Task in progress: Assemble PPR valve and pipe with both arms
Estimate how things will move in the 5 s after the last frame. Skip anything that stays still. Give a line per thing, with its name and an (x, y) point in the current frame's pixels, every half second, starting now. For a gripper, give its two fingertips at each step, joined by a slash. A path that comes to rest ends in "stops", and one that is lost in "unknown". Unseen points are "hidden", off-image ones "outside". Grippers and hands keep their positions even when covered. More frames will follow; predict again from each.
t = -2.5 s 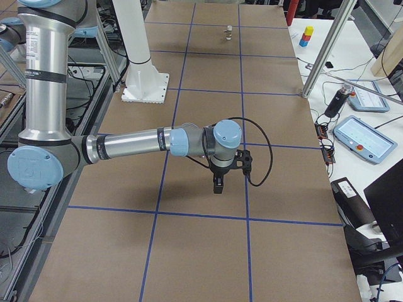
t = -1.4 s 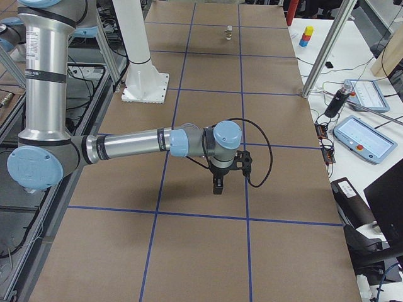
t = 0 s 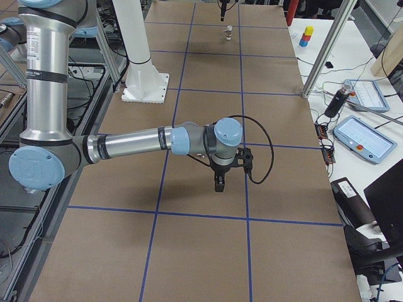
white and brass PPR valve: (229, 33) (229, 33) (229, 33) (229, 33) (229, 33) (229, 33) (229, 33) (229, 33) (230, 34) (232, 36) (227, 51)
robot's left gripper: (221, 17)/(220, 22) (225, 23)/(224, 29) (226, 26)/(224, 32) (226, 27)/(225, 32) (226, 29)/(225, 32) (226, 28)/(225, 32) (226, 29)/(225, 32) (226, 29)/(226, 31) (229, 26)/(228, 29) (231, 30)/(231, 32) (220, 53)/(221, 55)

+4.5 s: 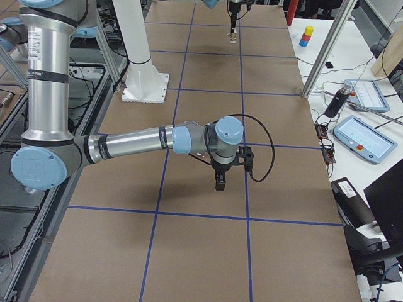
white and brass PPR valve: (232, 36) (227, 53) (221, 69) (218, 81) (219, 83) (221, 84) stops
robot's left gripper: (230, 32)/(230, 34) (220, 54)/(220, 57) (213, 70)/(214, 73) (216, 77)/(217, 80) (218, 79)/(219, 83) (219, 80)/(220, 83) (219, 80)/(221, 84) (219, 81)/(221, 84) (220, 81)/(221, 85) (219, 79)/(222, 85) (216, 67)/(220, 74)

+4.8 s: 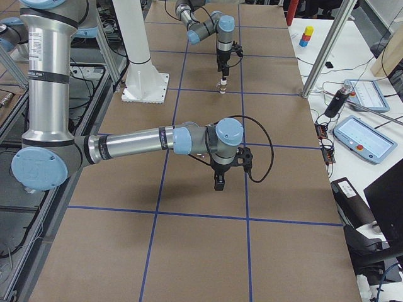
small metal pipe fitting: (201, 153) (201, 153) (201, 153) (201, 153) (201, 153) (201, 153) (201, 153) (201, 153) (201, 153) (201, 153) (206, 134)
robot's left gripper: (218, 72)/(222, 80) (213, 56)/(215, 64) (210, 45)/(210, 52) (213, 33)/(212, 39) stops
robot's right gripper: (216, 167)/(217, 187) (223, 158)/(223, 177) (224, 148)/(224, 166) (213, 145)/(213, 162) (208, 143)/(207, 159) (206, 143)/(205, 159) (204, 143)/(203, 158) (203, 145)/(202, 159) (202, 147)/(201, 159) (201, 151)/(201, 156) (206, 138)/(205, 142)

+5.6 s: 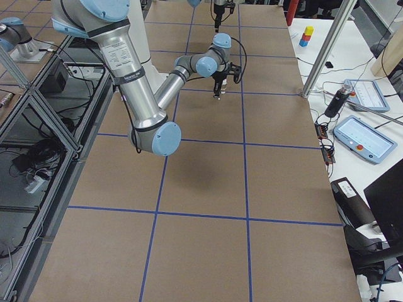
small metal pipe fitting: (217, 96) (220, 85) (222, 74) (222, 75) stops
robot's right gripper: (218, 92)/(217, 96) (224, 74)/(222, 77) (223, 72)/(222, 75) (223, 73)/(221, 76) (223, 74)/(221, 77) stops

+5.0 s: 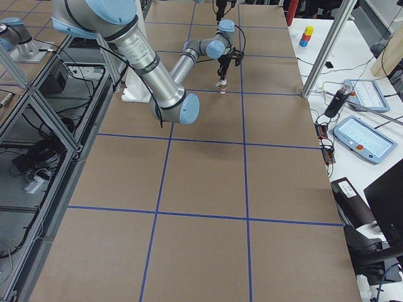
robot's left gripper: (220, 19)/(217, 26) (220, 19)/(217, 26) (220, 19)/(217, 26) (221, 14)/(218, 21) (223, 5)/(220, 11) outside/(220, 5) outside/(220, 3) outside/(219, 3) outside/(219, 3) outside/(218, 3) outside
robot's right gripper: (224, 77)/(222, 80) (225, 76)/(221, 81) (226, 71)/(221, 80) (222, 83)/(217, 95) (219, 115)/(216, 128) (217, 155)/(216, 173) (218, 177)/(217, 197) stops

